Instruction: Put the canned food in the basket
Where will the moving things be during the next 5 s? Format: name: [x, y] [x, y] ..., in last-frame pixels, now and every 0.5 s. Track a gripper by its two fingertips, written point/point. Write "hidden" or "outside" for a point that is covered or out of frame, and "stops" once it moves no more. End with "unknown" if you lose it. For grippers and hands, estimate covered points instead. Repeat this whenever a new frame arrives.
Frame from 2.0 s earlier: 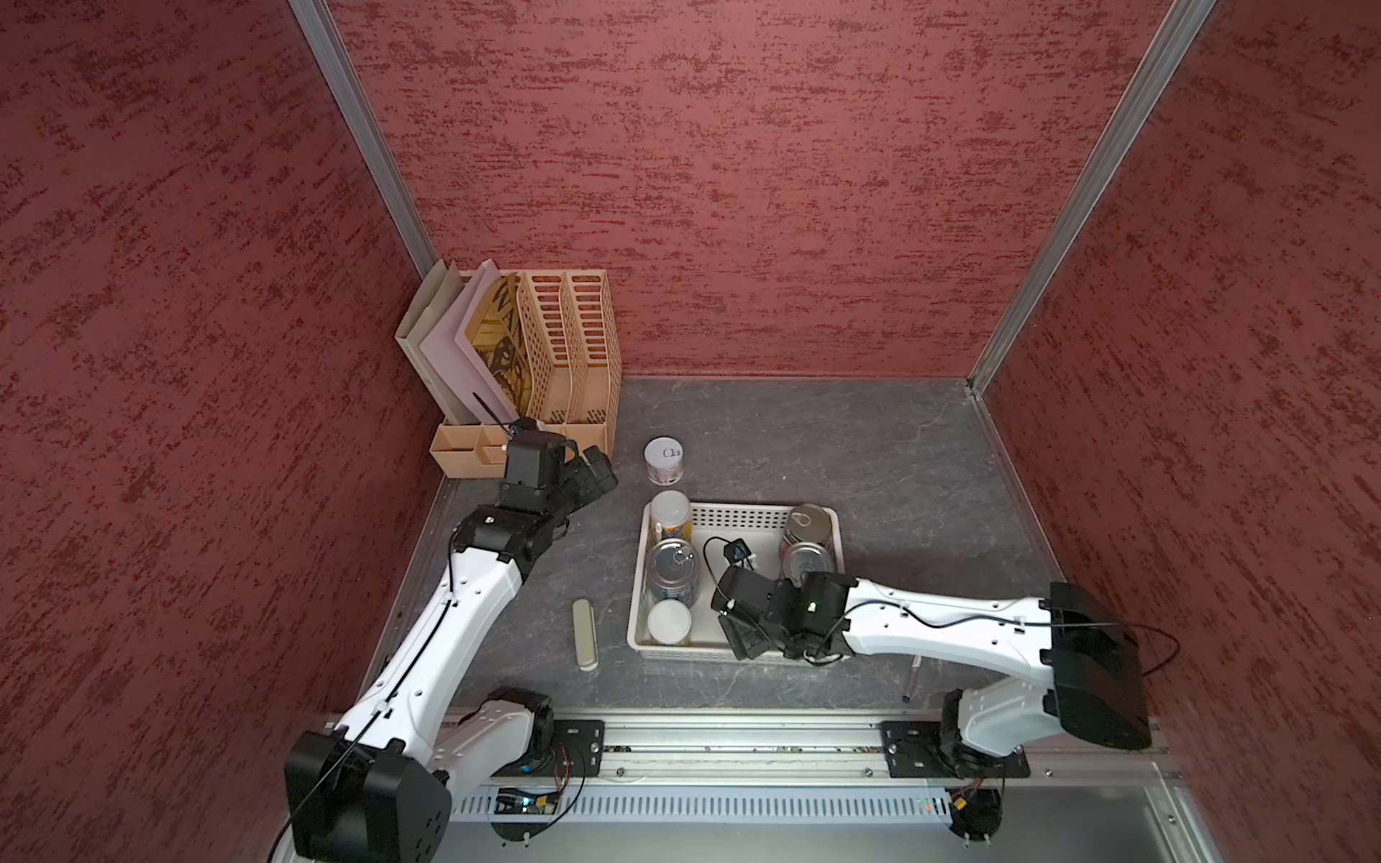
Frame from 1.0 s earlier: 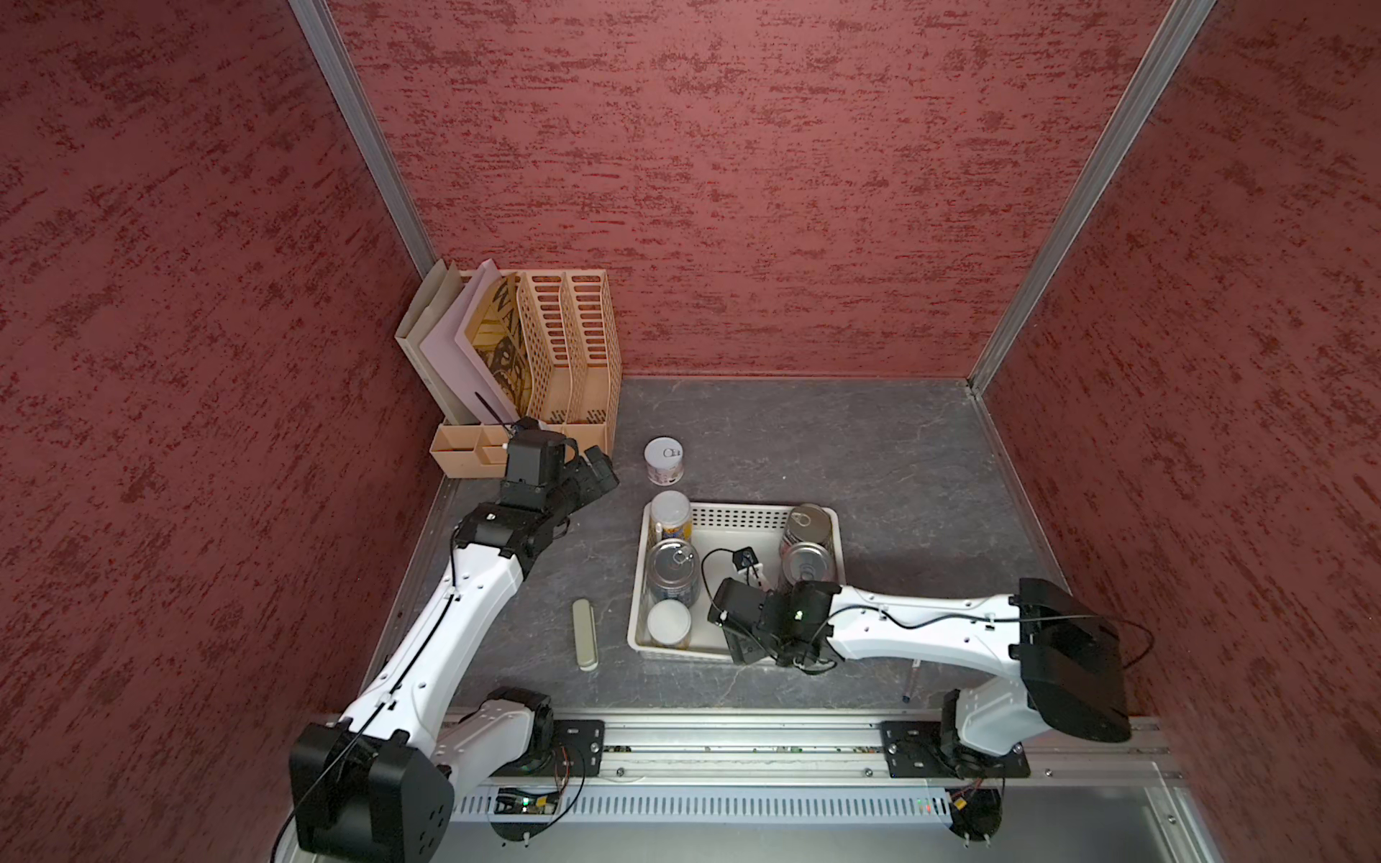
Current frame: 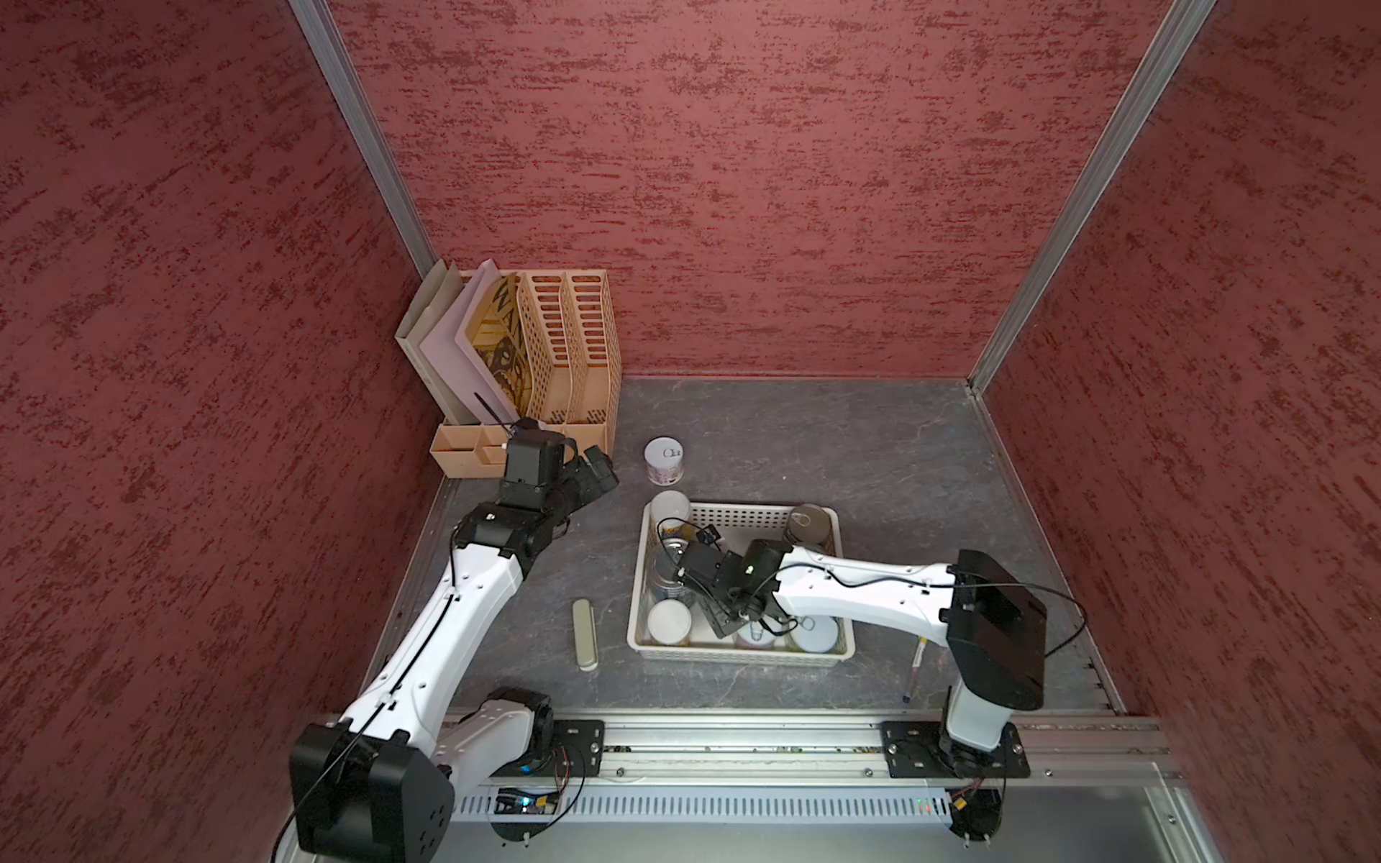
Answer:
small pink can: [665, 460] [665, 460] [665, 460] [665, 460] [666, 460] [670, 460] [671, 460] [670, 458] [666, 453] [681, 442] [718, 475]
robot's left gripper: [561, 487]/[608, 460] [568, 488]/[614, 460] [600, 460]/[644, 437] [634, 448]/[679, 435] [636, 453]/[681, 445] [647, 450]/[693, 445] [653, 450]/[697, 446] [654, 449]/[689, 447] [650, 451]/[685, 447] [651, 411]/[692, 405] [706, 447]/[753, 449]
robot's right gripper: [718, 612]/[755, 588] [728, 622]/[769, 594] [708, 561]/[760, 530] [749, 551]/[804, 525] [742, 557]/[796, 531] [738, 559]/[791, 533] [738, 560]/[791, 533] [737, 562]/[790, 535] [739, 558]/[793, 532] [767, 538]/[824, 522] [821, 519]/[878, 521]

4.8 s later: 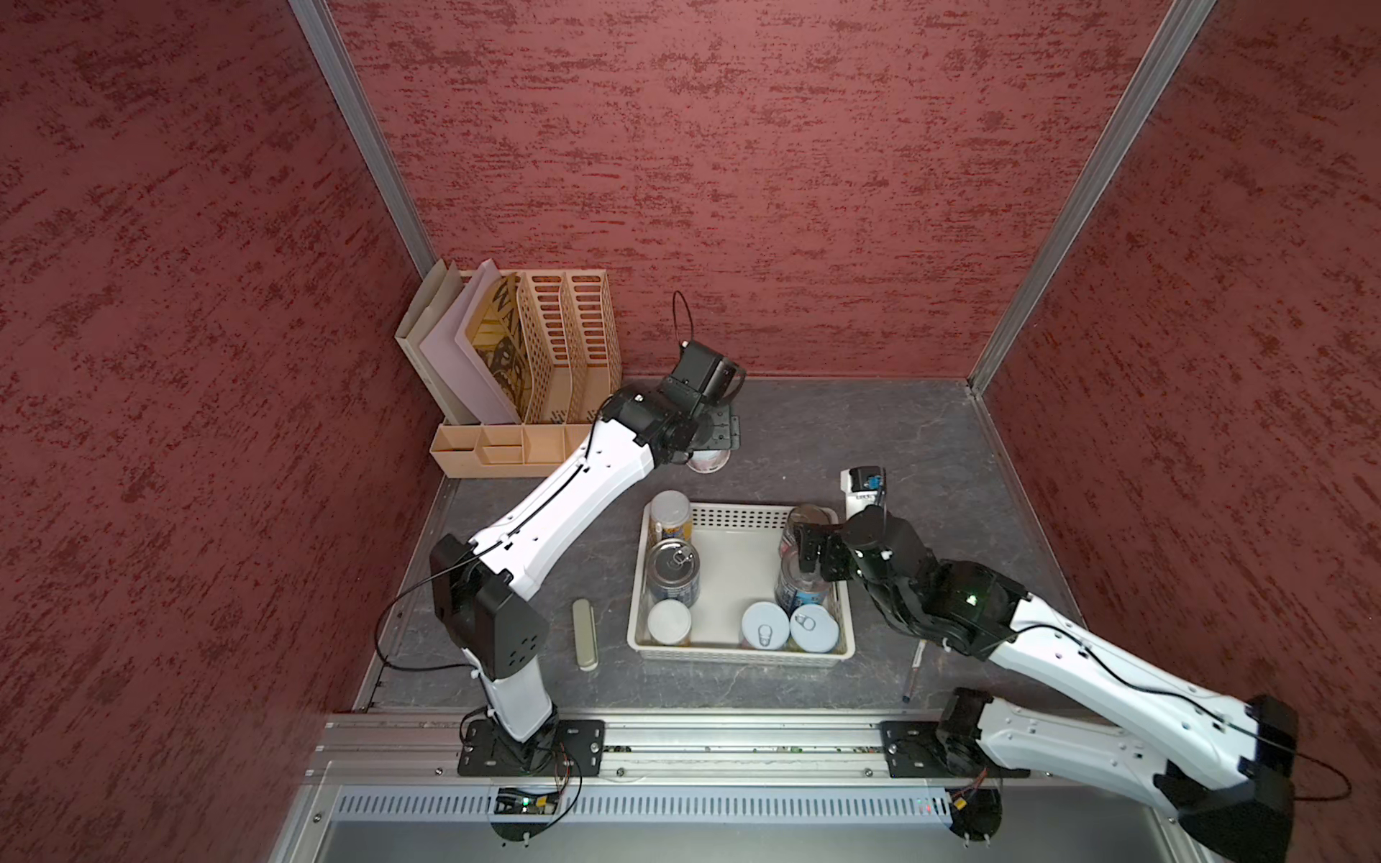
small pink can: [708, 449] [734, 515] [748, 552] [744, 574] hidden hidden hidden hidden [736, 591] stops
robot's left gripper: [685, 426]/[730, 425] [719, 505]/[765, 510] [731, 533]/[774, 534] [721, 559]/[763, 558] [718, 577]/[760, 577] [716, 583]/[758, 583] [712, 587]/[765, 588] [718, 570]/[775, 572] [693, 499]/[753, 495] [526, 511]/[581, 494] [515, 520]/[567, 506]
robot's right gripper: [794, 527]/[851, 521] [853, 512]/[908, 523] [865, 512]/[919, 526] [859, 514]/[913, 526] [849, 516]/[904, 527] [842, 518]/[898, 528] [841, 519]/[897, 528] [839, 517]/[895, 526] [855, 504]/[914, 508] [879, 508]/[938, 511] [891, 497]/[944, 502]

